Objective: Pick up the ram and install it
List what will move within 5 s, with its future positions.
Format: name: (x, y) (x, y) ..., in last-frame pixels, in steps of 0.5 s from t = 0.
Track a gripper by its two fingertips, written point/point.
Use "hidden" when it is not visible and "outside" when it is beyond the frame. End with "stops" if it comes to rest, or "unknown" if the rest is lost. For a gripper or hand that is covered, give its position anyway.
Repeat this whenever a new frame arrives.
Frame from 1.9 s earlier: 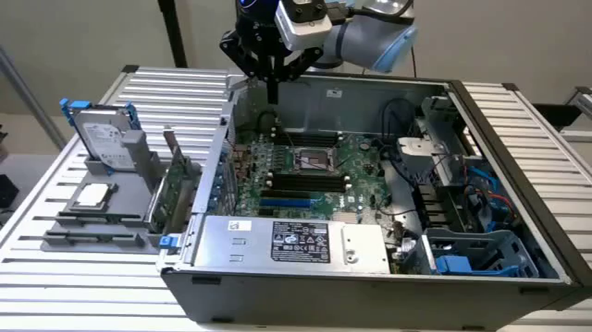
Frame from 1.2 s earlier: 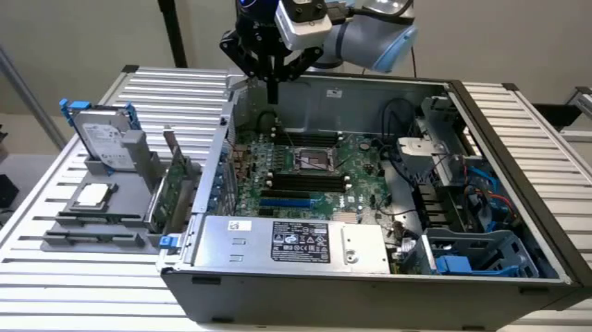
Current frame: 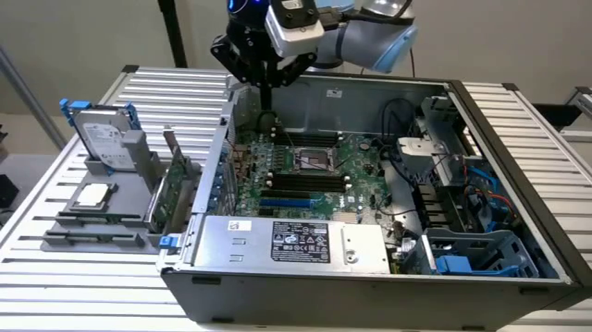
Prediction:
gripper: (268, 104)/(268, 104) (252, 108)/(252, 108) (235, 110)/(235, 110) (218, 112)/(218, 112) (200, 115)/(200, 115) (183, 118)/(183, 118) (164, 121)/(164, 121) (143, 124)/(143, 124) (125, 127)/(125, 127) (108, 131)/(108, 131) (91, 135)/(91, 135)

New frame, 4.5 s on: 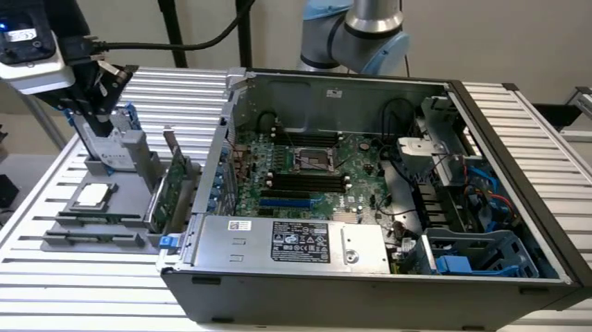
gripper: (108, 131)/(108, 131) (91, 135)/(91, 135) (74, 139)/(74, 139) (64, 143)/(64, 143) (60, 146)/(60, 146) (56, 149)/(56, 149) (56, 149)/(56, 149) (56, 149)/(56, 149) (56, 149)/(56, 149) (53, 154)/(53, 154) (51, 162)/(51, 162)

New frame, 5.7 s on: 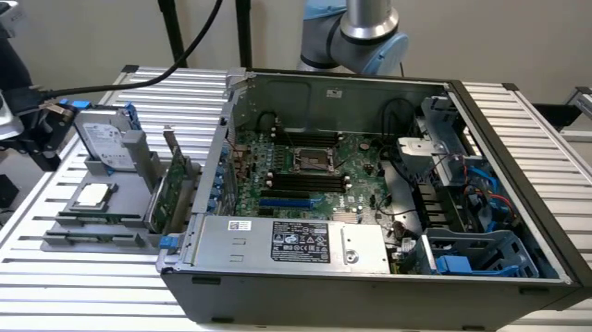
gripper: (53, 166)/(53, 166) (53, 168)/(53, 168) (55, 171)/(55, 171) (56, 173)/(56, 173) (57, 176)/(57, 176) (57, 179)/(57, 179) (59, 181)/(59, 181) (60, 184)/(60, 184) (61, 187)/(61, 187) (62, 189)/(62, 189) (63, 191)/(63, 191)

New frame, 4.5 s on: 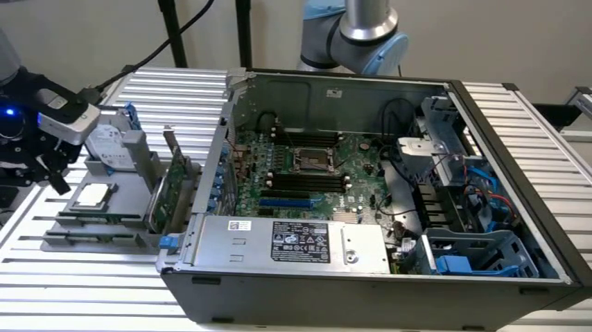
gripper: (62, 189)/(62, 189) (63, 191)/(63, 191) (65, 193)/(65, 193) (69, 194)/(69, 194) (70, 196)/(70, 196) (72, 198)/(72, 198) (74, 201)/(74, 201) (77, 204)/(77, 204) (81, 204)/(76, 212) (89, 186)/(63, 234) (91, 191)/(66, 239)

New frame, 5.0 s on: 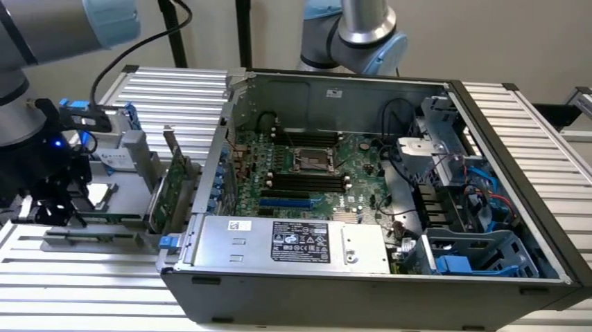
gripper: (91, 191)/(66, 239) (92, 196)/(68, 245) (95, 201)/(71, 249) (98, 205)/(75, 253) (101, 208)/(78, 256) (101, 210)/(79, 258) (102, 211)/(81, 258) (104, 210)/(83, 258) (104, 209)/(83, 257) (104, 209)/(82, 256) (101, 214)/(83, 253)

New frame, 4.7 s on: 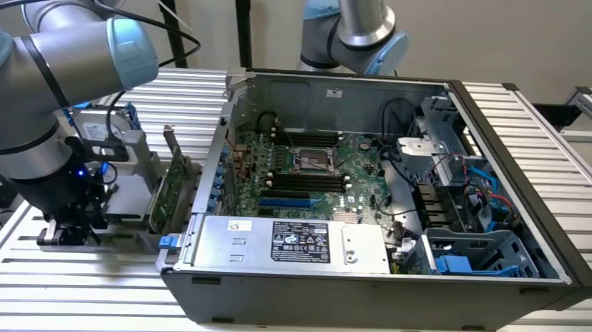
gripper: (103, 209)/(81, 256) (95, 236)/(95, 236) (95, 236)/(95, 236) (95, 236)/(95, 236) (95, 236)/(95, 236) (94, 238)/(94, 238) (93, 238)/(93, 238) (93, 238)/(93, 238) (92, 237)/(92, 237) (91, 235)/(91, 235) (88, 232)/(88, 232)

